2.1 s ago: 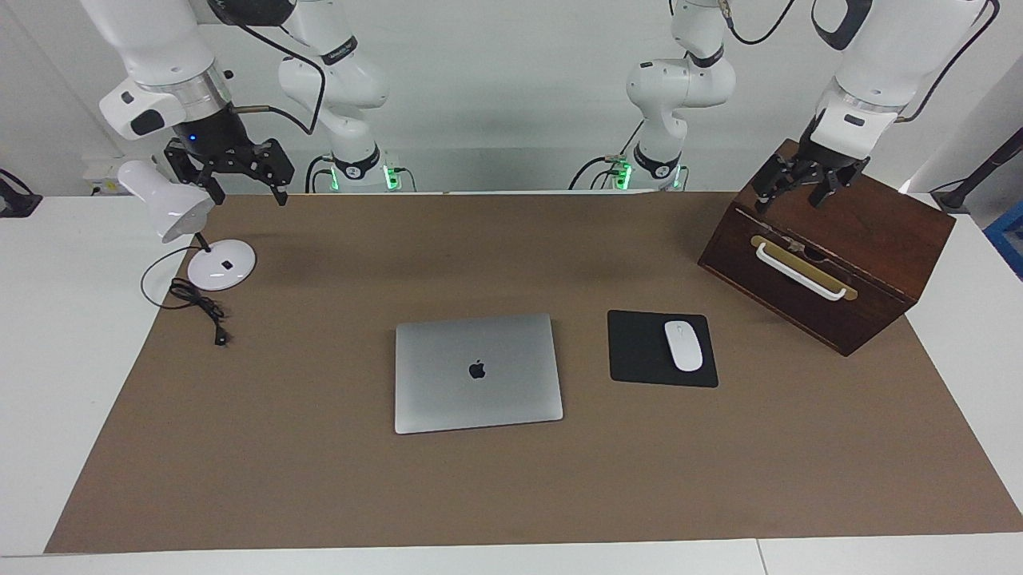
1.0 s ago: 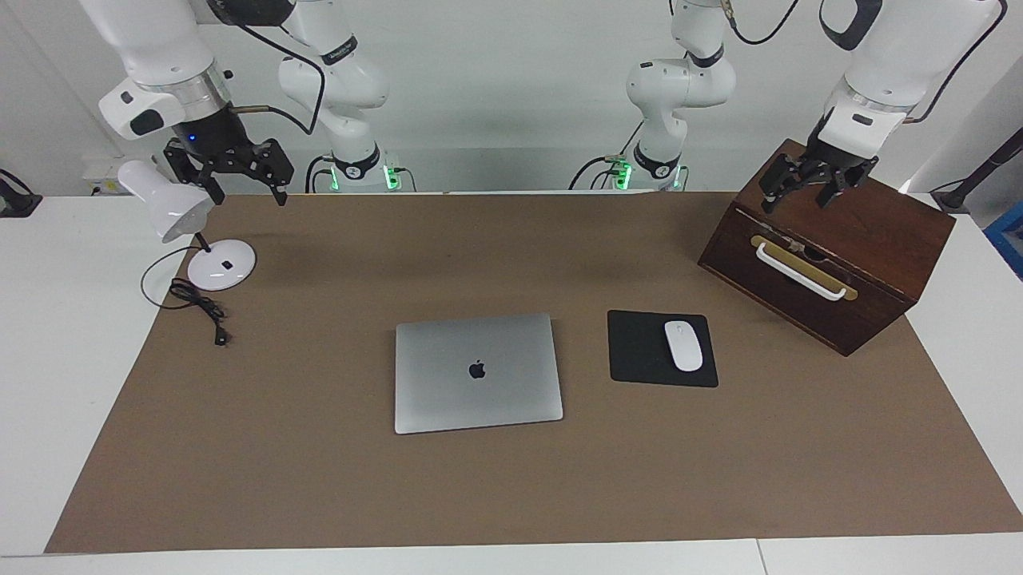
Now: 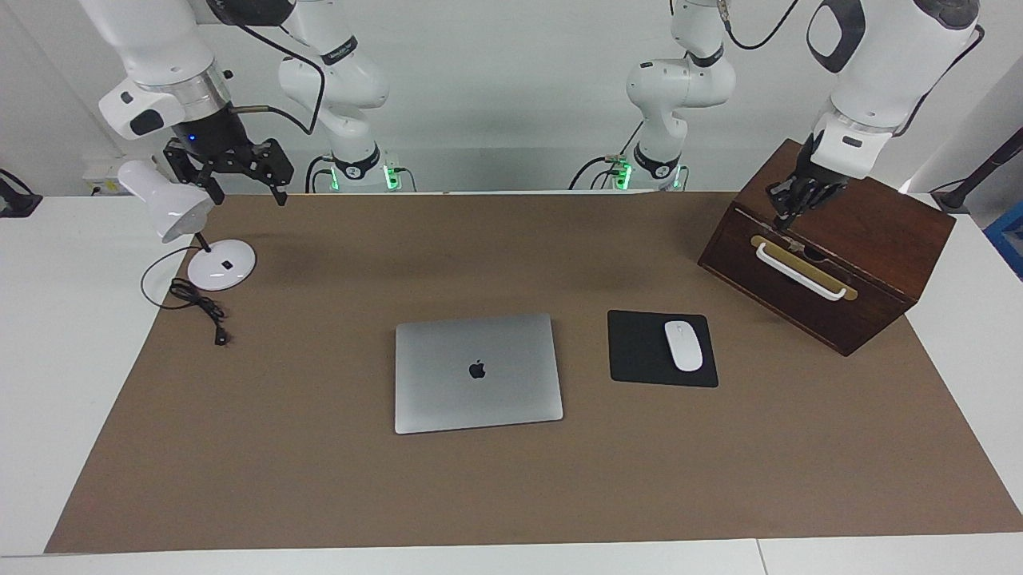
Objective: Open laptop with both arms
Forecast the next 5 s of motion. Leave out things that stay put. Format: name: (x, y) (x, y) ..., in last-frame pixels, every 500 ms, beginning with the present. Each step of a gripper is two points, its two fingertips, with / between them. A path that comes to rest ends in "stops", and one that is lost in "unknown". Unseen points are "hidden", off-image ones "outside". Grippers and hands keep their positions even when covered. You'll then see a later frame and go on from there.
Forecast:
robot's left gripper: (780, 224)/(783, 223) (756, 237)/(757, 237) (726, 242)/(726, 242) (712, 247)/(712, 247) (672, 249)/(672, 249) (656, 276)/(656, 275) (619, 298)/(619, 298) (591, 309)/(591, 309) (572, 313)/(571, 313) (557, 319)/(557, 318) (551, 322)/(551, 322)
robot's right gripper: (223, 200)/(281, 201) (223, 200)/(281, 201) (223, 200)/(282, 201) (233, 202)/(292, 202) (237, 208)/(299, 198) (273, 223)/(330, 200) (303, 240)/(348, 213) (339, 247)/(372, 223) (364, 259)/(386, 237) (387, 267)/(405, 245) (409, 282)/(425, 257)

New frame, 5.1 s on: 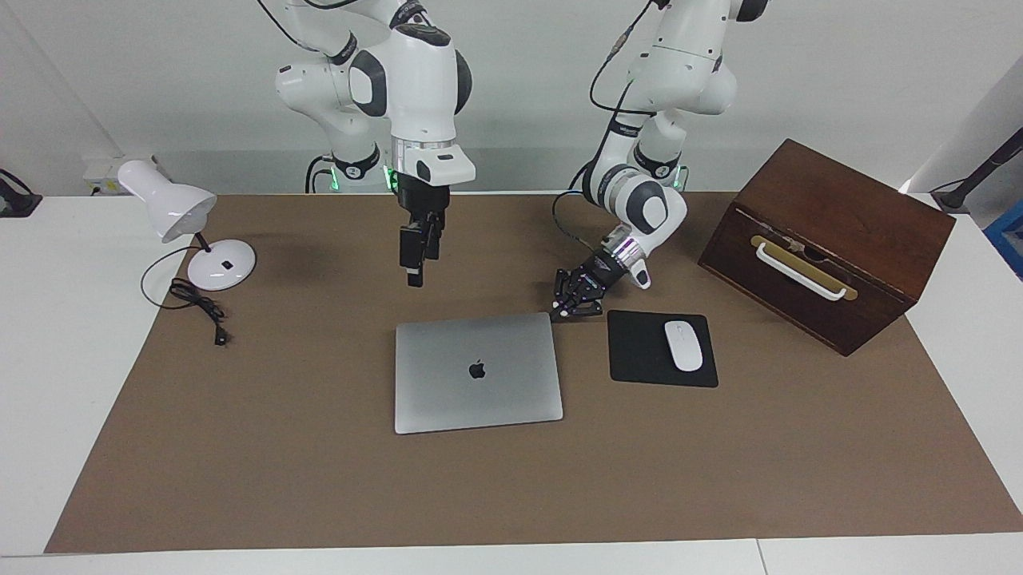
robot's right gripper: (415, 284)/(430, 260) (440, 302)/(452, 278) (454, 319)/(464, 294) (462, 335)/(471, 311) (474, 342)/(481, 320) (480, 344)/(484, 320) (488, 336)/(490, 314) (490, 331)/(493, 310) (489, 333)/(492, 312) (484, 344)/(487, 322) (483, 347)/(485, 325)

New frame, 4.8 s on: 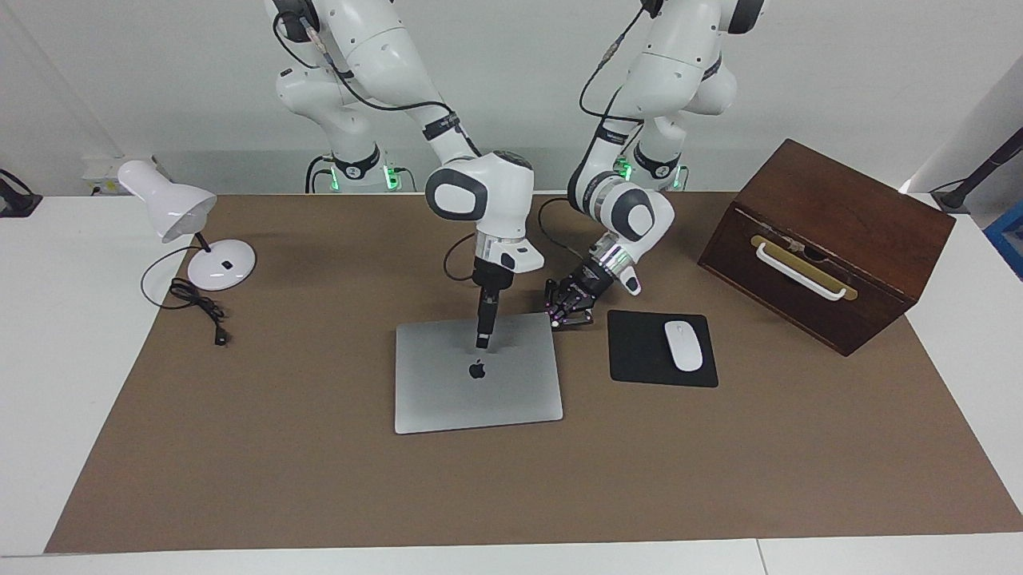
robot's right gripper: (482, 347)/(484, 325) (481, 347)/(484, 325) (475, 350)/(480, 329) (473, 350)/(479, 329) (473, 350)/(479, 330) (472, 349)/(480, 330) (472, 350)/(481, 332) (470, 352)/(479, 334) (468, 356)/(479, 338) (469, 360)/(479, 343) (462, 374)/(472, 357)

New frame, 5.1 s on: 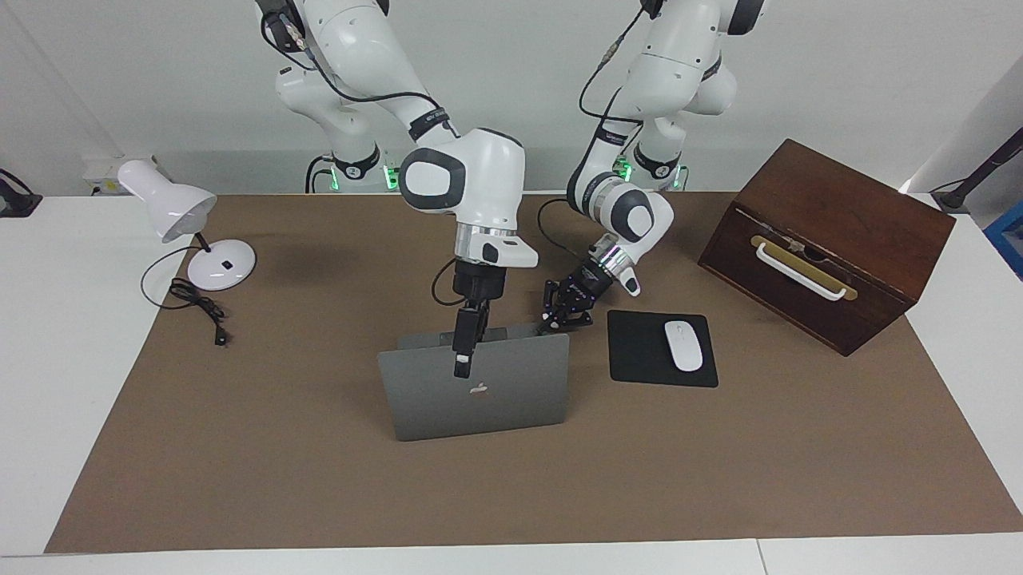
robot's right gripper: (462, 376)/(472, 358) (464, 381)/(474, 363) (465, 384)/(474, 366) (466, 391)/(474, 374) (466, 401)/(473, 383) (466, 406)/(472, 389) (463, 407)/(470, 390) (443, 397)/(457, 379) (440, 367)/(460, 350) (428, 345)/(459, 325) (371, 321)/(419, 300)

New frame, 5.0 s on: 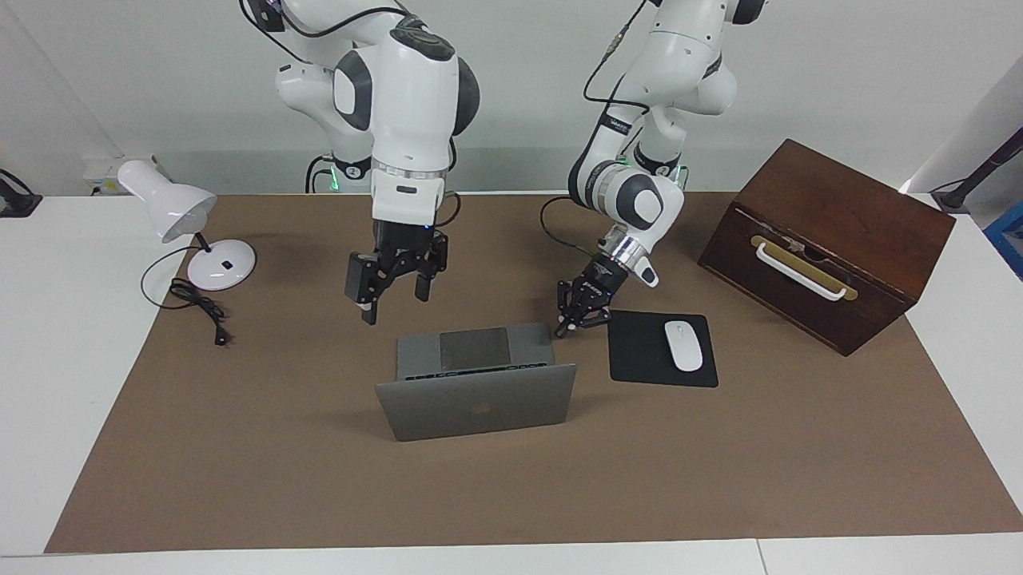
robot's left gripper: (561, 339)/(561, 339) (575, 332)/(575, 332) (609, 339)/(609, 338) (650, 353)/(649, 352) (695, 363)/(695, 363) (744, 366)/(744, 366) (785, 345)/(785, 345) (807, 314)/(808, 313) (811, 253)/(811, 253) (824, 216)/(824, 215) (820, 209)/(820, 209)
robot's right gripper: (370, 320)/(419, 300) (323, 298)/(383, 279) (293, 288)/(357, 272) (269, 272)/(337, 261) (265, 261)/(332, 255) (246, 257)/(311, 256) (237, 249)/(302, 249) (236, 242)/(300, 243) stops

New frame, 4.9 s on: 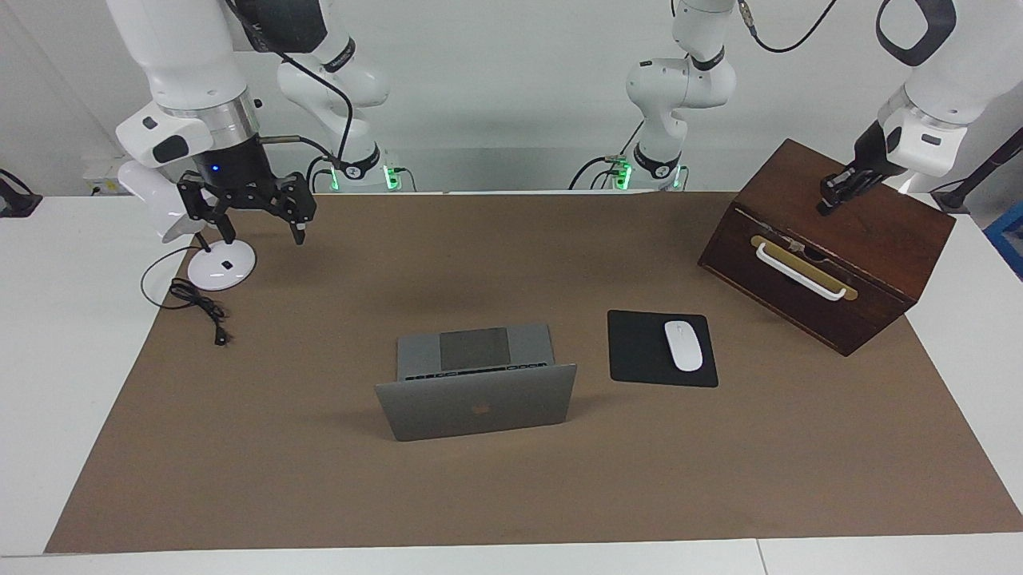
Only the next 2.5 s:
robot's left gripper: (824, 209)/(825, 209) (816, 213)/(826, 209) (798, 227)/(839, 215) (772, 228)/(818, 218) stops
robot's right gripper: (233, 239)/(298, 240) (232, 239)/(296, 240) (236, 235)/(300, 236) (237, 226)/(301, 228) (246, 219)/(309, 219) (248, 213)/(310, 212)

